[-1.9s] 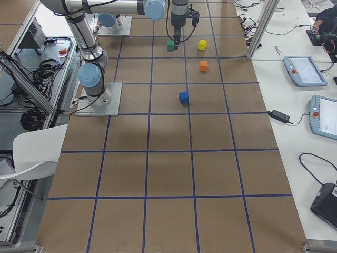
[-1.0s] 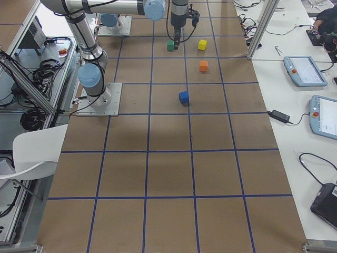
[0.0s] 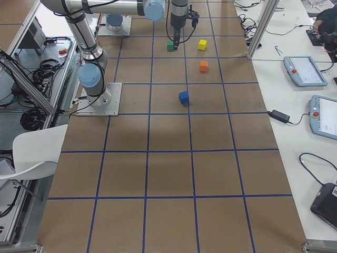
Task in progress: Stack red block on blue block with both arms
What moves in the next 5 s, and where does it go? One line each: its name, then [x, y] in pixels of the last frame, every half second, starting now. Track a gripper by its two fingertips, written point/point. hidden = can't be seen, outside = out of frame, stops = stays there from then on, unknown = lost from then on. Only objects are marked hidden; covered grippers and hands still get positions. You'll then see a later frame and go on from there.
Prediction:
robot's left gripper: [176, 8]/[172, 14] [176, 11]/[173, 18] [175, 15]/[172, 21] [176, 18]/[174, 22] [177, 18]/[176, 22] [179, 25]/[179, 29] [177, 32]/[177, 37] [181, 37]/[181, 41] [184, 44]/[185, 48] [185, 46]/[186, 51] [188, 33]/[189, 40]

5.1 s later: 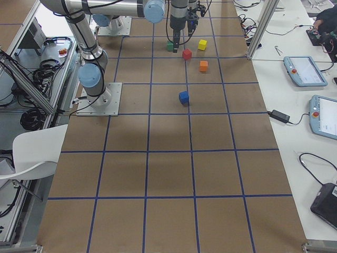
robot's left gripper: [189, 28]/[189, 36] [187, 3]/[186, 10] outside outside outside outside outside outside outside stops
robot's right gripper: [175, 42]/[175, 52] [176, 43]/[176, 54] [181, 47]/[181, 58] [189, 45]/[190, 55] [187, 43]/[192, 52] [185, 44]/[192, 52] [185, 47]/[191, 55] [183, 47]/[189, 55] [182, 50]/[187, 56] [184, 48]/[187, 53] [188, 51]/[191, 57]

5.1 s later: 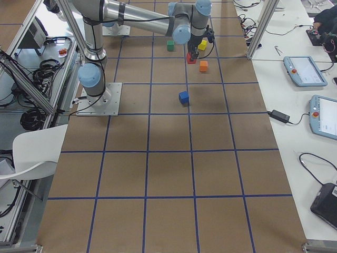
red block: [191, 59] [190, 68] [188, 78] [187, 88] [185, 90] stops
robot's right gripper: [189, 55]/[191, 61] [186, 67]/[188, 74] [185, 79]/[188, 86] [185, 85]/[188, 91] [181, 87]/[184, 93] [181, 88]/[184, 94] [181, 89]/[184, 95] [181, 86]/[186, 96] [185, 79]/[189, 90] [189, 56]/[191, 68] [186, 42]/[187, 53]

